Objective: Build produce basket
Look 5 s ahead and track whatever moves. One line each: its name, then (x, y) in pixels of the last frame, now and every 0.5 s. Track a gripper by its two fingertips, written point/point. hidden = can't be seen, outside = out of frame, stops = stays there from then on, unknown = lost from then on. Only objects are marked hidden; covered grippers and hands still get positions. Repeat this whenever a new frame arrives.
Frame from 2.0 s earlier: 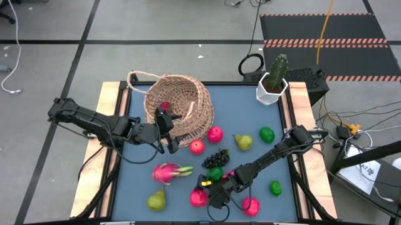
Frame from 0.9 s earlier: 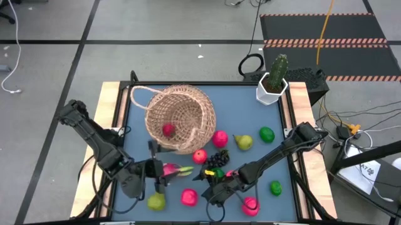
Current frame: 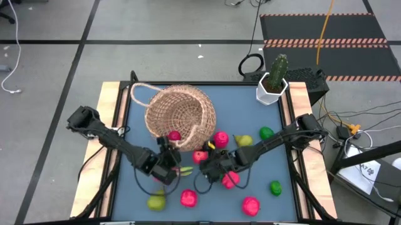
robot's left gripper: (177, 148)/(178, 153) (175, 143)/(176, 148) (182, 167)/(181, 173) (191, 181)/(184, 196) (190, 196)/(181, 203) (184, 193)/(170, 199) (192, 200)/(178, 199) (193, 201)/(179, 197) (198, 199)/(183, 199) (199, 195)/(185, 203) (199, 192)/(188, 204)
robot's right gripper: (199, 165)/(197, 150) (200, 153)/(200, 140) (212, 167)/(211, 152) (225, 194)/(221, 178) (220, 188)/(220, 172) (219, 184)/(220, 168) stops

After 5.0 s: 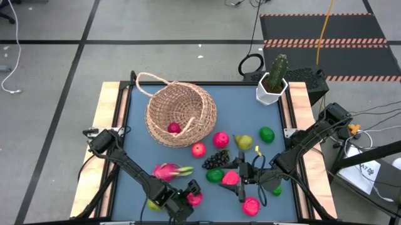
large red apple: (194, 198) (195, 197) (195, 197) (194, 191) (193, 185) (187, 177) (185, 170) (183, 166) (179, 164) (174, 162) (172, 160)
robot's left gripper: (199, 192)/(188, 204) (199, 190)/(189, 204) (200, 191)/(190, 205) (200, 193)/(190, 206) (200, 182)/(193, 200) (188, 166)/(184, 188) (187, 161)/(187, 183) (176, 153)/(176, 175) (171, 151)/(170, 173) stops

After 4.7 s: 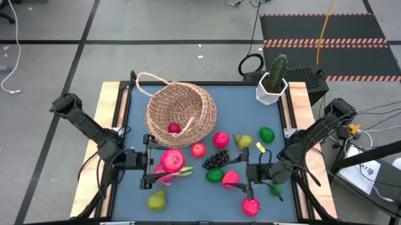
robot's right gripper: (224, 183)/(223, 165) (224, 183)/(223, 165) (224, 183)/(223, 165) (224, 183)/(223, 165) (224, 183)/(223, 165) (224, 183)/(223, 165) (224, 179)/(223, 168) (224, 175)/(223, 172) stops

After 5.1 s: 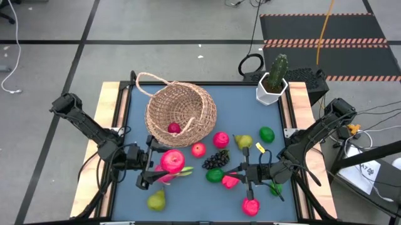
large red apple: (172, 161) (173, 159) (174, 157) (174, 152) (174, 141) (164, 118) (156, 98) (172, 108) (173, 94) (172, 93) (178, 100)
robot's left gripper: (173, 152)/(169, 173) (173, 149)/(172, 171) (173, 147)/(173, 169) (173, 147)/(173, 169) (171, 137)/(175, 158) (156, 109)/(170, 126) (144, 85)/(162, 99) (168, 97)/(181, 114) (169, 84)/(180, 99) (167, 83)/(178, 97) (174, 94)/(185, 106)
robot's right gripper: (224, 174)/(224, 174) (224, 173)/(224, 173) (220, 167)/(220, 167) stops

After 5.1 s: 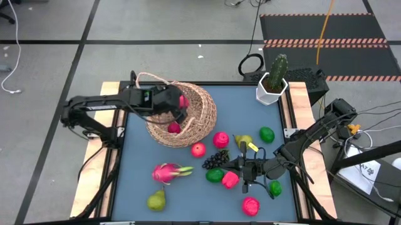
large red apple: (179, 101) (180, 103) (180, 104) (181, 105) (183, 107) (184, 109) (180, 109) (174, 107) stops
robot's left gripper: (174, 96)/(185, 107) (175, 102)/(187, 111) (173, 100)/(187, 106) (173, 100)/(187, 104) (176, 101)/(189, 107) (177, 101)/(190, 109) (178, 101)/(191, 110) (175, 98)/(188, 108) (174, 105)/(185, 120) (167, 120)/(176, 139) (162, 120)/(172, 137)
robot's right gripper: (221, 166)/(221, 166) (221, 166)/(221, 166) (221, 166)/(221, 166) (221, 166)/(221, 166) (221, 166)/(221, 166) (221, 166)/(221, 166) (221, 166)/(221, 166) (221, 166)/(221, 166) (221, 165)/(221, 165) (221, 162)/(221, 162) (229, 182)/(229, 176)

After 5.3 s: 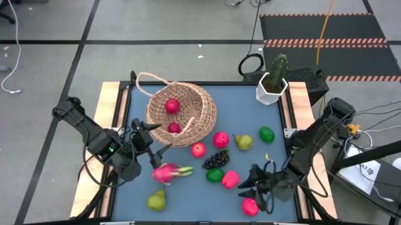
large red apple: (251, 206) (251, 206) (251, 207) (252, 205) (255, 202) (256, 203) (256, 204) (256, 204) (254, 203) (251, 199) (249, 197)
robot's right gripper: (239, 195)/(239, 189) (242, 216)/(241, 207) (243, 220)/(243, 206) (248, 217)/(250, 198) (249, 207)/(252, 190) (254, 211)/(256, 193) (269, 223)/(274, 208) outside/(266, 212) outside/(261, 215) (251, 223)/(258, 210) (247, 218)/(256, 207)

